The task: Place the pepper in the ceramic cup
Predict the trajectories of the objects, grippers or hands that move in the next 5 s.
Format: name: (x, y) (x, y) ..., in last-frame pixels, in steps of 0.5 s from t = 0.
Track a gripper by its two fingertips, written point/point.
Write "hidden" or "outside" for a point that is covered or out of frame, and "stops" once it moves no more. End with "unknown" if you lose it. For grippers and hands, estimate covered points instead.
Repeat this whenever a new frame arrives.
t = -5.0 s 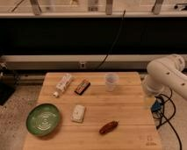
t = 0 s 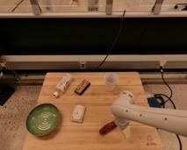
dark red pepper: (109, 128) (109, 128) (108, 129) (108, 129) (108, 130) (108, 130) (108, 130) (108, 132) (107, 132) stops
robot's right gripper: (126, 138)/(112, 120) (127, 140)/(112, 122) (127, 142)/(112, 124) (127, 143)/(112, 125) (127, 143)/(112, 126) (125, 142)/(114, 129) (128, 144)/(112, 127) (122, 145)/(107, 126) (120, 144)/(106, 125) (117, 146)/(105, 125) (115, 146)/(105, 125)

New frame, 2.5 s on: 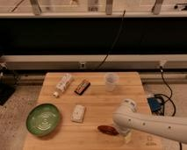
dark red pepper: (108, 130) (108, 130) (108, 132) (107, 132) (107, 133) (106, 133) (107, 131) (108, 130) (110, 128) (111, 126) (112, 124)
robot's right gripper: (125, 142)/(114, 129) (128, 144)/(112, 127) (122, 145)/(107, 126) (120, 144)/(106, 125) (117, 146)/(105, 125) (115, 146)/(105, 125) (113, 145)/(105, 123) (109, 138)/(106, 129) (107, 133)/(107, 132) (109, 132)/(108, 131) (110, 131)/(110, 129)

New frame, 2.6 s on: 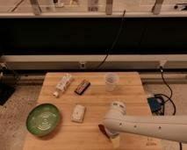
dark red pepper: (106, 133) (107, 131) (109, 129) (110, 127) (111, 126) (113, 124) (114, 122) (115, 120) (117, 118) (118, 116) (119, 115)
robot's right gripper: (114, 146)/(105, 124) (112, 144)/(105, 124) (108, 137)/(106, 130) (107, 133)/(107, 131) (109, 132)/(108, 130) (111, 131)/(111, 129) (113, 129)/(112, 128) (115, 128)/(114, 126) (117, 123)/(117, 122) (119, 119)/(118, 118) (121, 115)/(120, 113)

